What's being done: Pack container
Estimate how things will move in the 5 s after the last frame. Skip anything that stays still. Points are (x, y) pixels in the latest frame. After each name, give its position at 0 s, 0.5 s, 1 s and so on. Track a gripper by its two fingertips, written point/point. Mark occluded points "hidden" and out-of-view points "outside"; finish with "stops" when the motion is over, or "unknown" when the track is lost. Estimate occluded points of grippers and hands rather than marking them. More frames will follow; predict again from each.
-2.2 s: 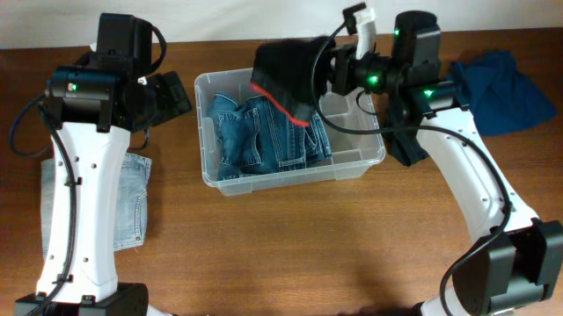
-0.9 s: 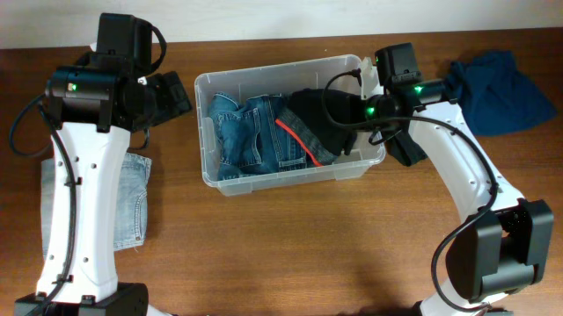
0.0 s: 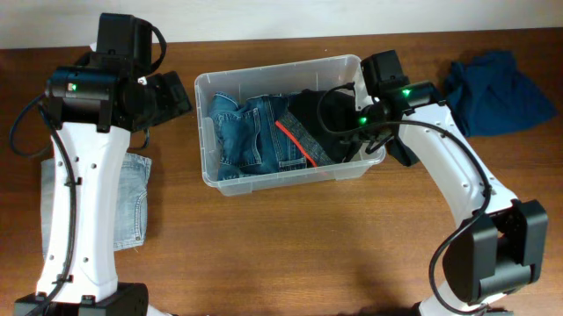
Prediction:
black garment with red trim: (317, 126) (318, 126) (320, 127) (323, 130) (325, 131) (325, 131) (325, 131) (325, 131) (328, 131) stops
robot's right gripper: (337, 131)/(360, 130) (346, 120)/(359, 118) (343, 119)/(343, 119) (338, 142)/(338, 142) (337, 147)/(337, 147) (346, 121)/(346, 121) (342, 125)/(342, 125) (328, 106)/(328, 106) (320, 118)/(320, 118) (335, 103)/(335, 103) (460, 70)/(465, 71)

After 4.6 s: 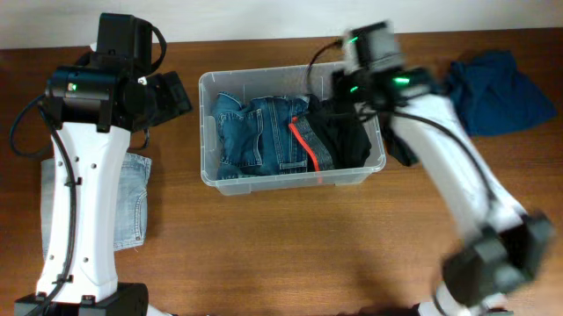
dark blue garment: (495, 97) (495, 97) (495, 97) (495, 97) (495, 97) (495, 97) (494, 96) (494, 96) (489, 105) (508, 134) (495, 144)
robot's right gripper: (345, 79)/(345, 79) (477, 75)/(489, 80) (532, 79)/outside (507, 89)/(522, 119) (510, 99)/(519, 132) (511, 102)/(517, 133) (506, 102)/(508, 126) (496, 119)/(496, 119) (514, 118)/(514, 118) (532, 128)/(532, 129) (503, 168)/(505, 173)

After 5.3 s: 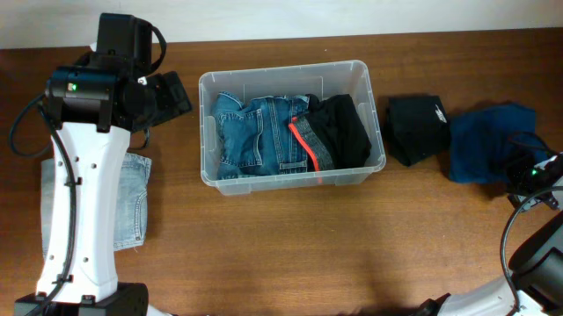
dark blue garment: (494, 144) (494, 144) (494, 144) (490, 136) (487, 128) (432, 85) (339, 68) (305, 94) (309, 110) (303, 101) (260, 96)
robot's right gripper: (493, 164)/(506, 191) (500, 155)/(511, 190) (499, 146)/(505, 180) (500, 162)/(500, 163) (504, 140)/(504, 140) (457, 81)/(458, 81) (342, 62)/(343, 62) (307, 88)/(308, 87) (329, 105)/(330, 104) (326, 95)/(326, 94) (259, 88)/(260, 88)

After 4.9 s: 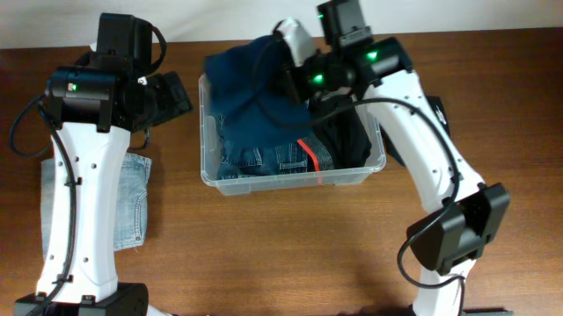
dark blue garment: (256, 95) (278, 101) (289, 104) (299, 107) (310, 111) (308, 113) (307, 116) stops
robot's right gripper: (267, 84)/(267, 84) (285, 90)/(285, 90) (324, 100)/(329, 99) (337, 98)/(359, 92) (335, 82)/(340, 80) (305, 102)/(306, 102) (306, 113)/(307, 113) (319, 111)/(319, 111) (317, 129)/(318, 129) (324, 110)/(324, 110) (417, 80)/(453, 90)

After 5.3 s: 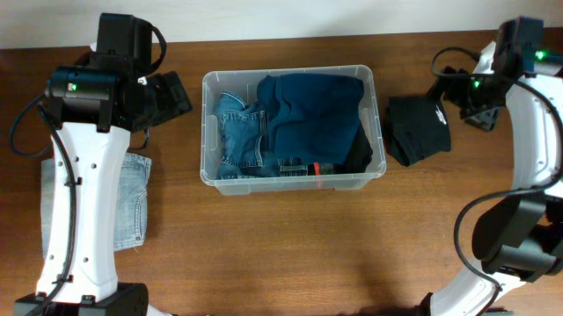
black garment with white logo: (418, 128) (418, 128) (417, 127) (414, 124) (413, 123) (412, 123) (418, 127) (425, 133) (441, 141) (445, 142) (441, 149)
robot's right gripper: (425, 96)/(460, 117) (416, 128)/(438, 151) (414, 130)/(436, 151) (417, 116)/(437, 138) (417, 116)/(436, 137) (407, 114)/(433, 136) (406, 116)/(434, 138) (425, 142)/(456, 164) (441, 143)/(478, 160) (424, 125)/(460, 143) (420, 138)/(451, 158)

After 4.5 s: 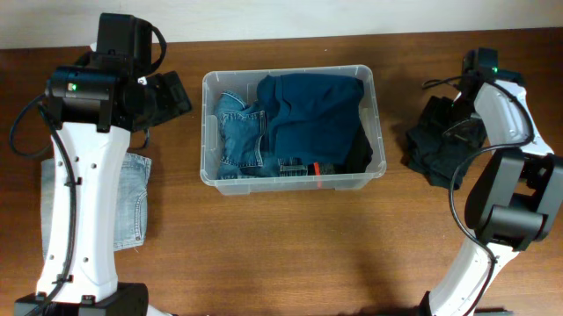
black garment with white logo: (445, 142) (441, 149) (445, 148) (435, 128) (355, 112) (287, 106) (259, 145) stops
robot's right gripper: (424, 125)/(460, 143) (420, 138)/(451, 158) (435, 149)/(437, 150) (442, 115)/(444, 116) (354, 76)/(356, 76) (277, 105)/(279, 105) (252, 138)/(254, 137) (236, 143)/(270, 131) (256, 121)/(257, 121) (253, 145)/(253, 145) (263, 143)/(273, 140)

